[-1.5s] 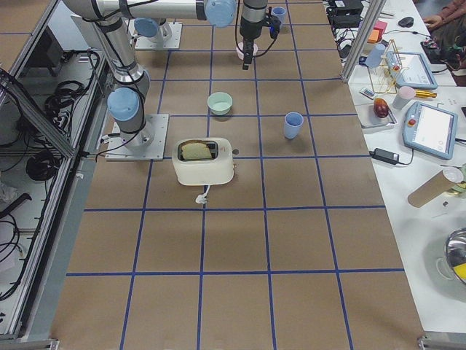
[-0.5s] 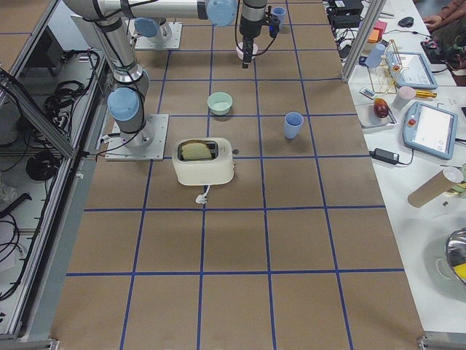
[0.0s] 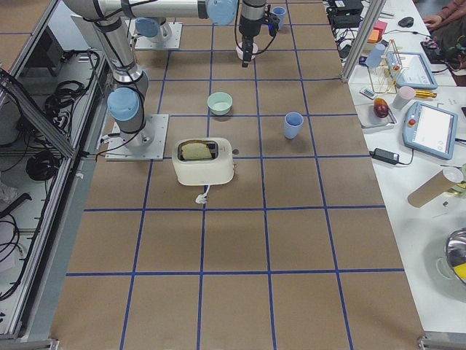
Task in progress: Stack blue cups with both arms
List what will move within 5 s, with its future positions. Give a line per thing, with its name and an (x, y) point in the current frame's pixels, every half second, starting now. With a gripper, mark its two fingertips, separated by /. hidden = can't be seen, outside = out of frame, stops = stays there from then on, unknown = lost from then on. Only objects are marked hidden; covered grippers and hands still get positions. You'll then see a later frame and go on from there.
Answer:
blue cup: (278, 17) (278, 17) (278, 17) (279, 18) (280, 19) (282, 19) (279, 28) (272, 44) (264, 59) (260, 69) (258, 71)
robot's left gripper: outside (272, 2)/(272, 11) (277, 7)/(277, 17) (278, 12)/(278, 21) (278, 19)/(278, 21) (281, 18)/(281, 19) (286, 26)/(286, 27) (279, 46)/(279, 46) (267, 63)/(267, 63) (262, 68)/(262, 69) (260, 70)/(261, 74)
robot's right gripper: (244, 52)/(245, 67) (244, 52)/(244, 67) (244, 53)/(244, 67) (244, 53)/(244, 67) (244, 55)/(245, 70) (245, 55)/(246, 70) (255, 61)/(255, 76) (285, 82)/(290, 96) (302, 109)/(310, 124) (301, 116)/(308, 131) (294, 118)/(301, 134)

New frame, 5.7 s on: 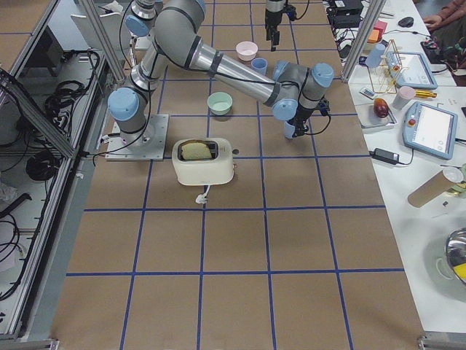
blue cup: (293, 125) (286, 101) (278, 77) (271, 57) (262, 49) (261, 50) (261, 52) (261, 54) (260, 60) stops
robot's left gripper: (269, 36)/(273, 46) outside/(268, 7) outside outside outside outside stops
robot's right gripper: (289, 125)/(294, 137) (293, 129)/(293, 130) (288, 96)/(288, 97) (270, 57)/(270, 58) (262, 52)/(262, 53) (262, 54)/(262, 54) (261, 56)/(261, 56) (261, 56)/(261, 57) (261, 54)/(261, 59) (266, 47)/(267, 60) (279, 44)/(279, 59)

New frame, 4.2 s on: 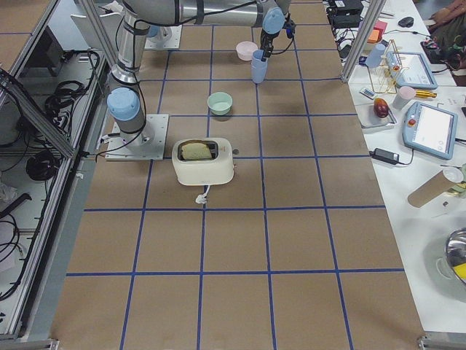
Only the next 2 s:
robot's right gripper: (261, 52)/(262, 61) (274, 45)/(275, 59) (276, 46)/(277, 60) (257, 43)/(258, 58) (248, 47)/(248, 61)

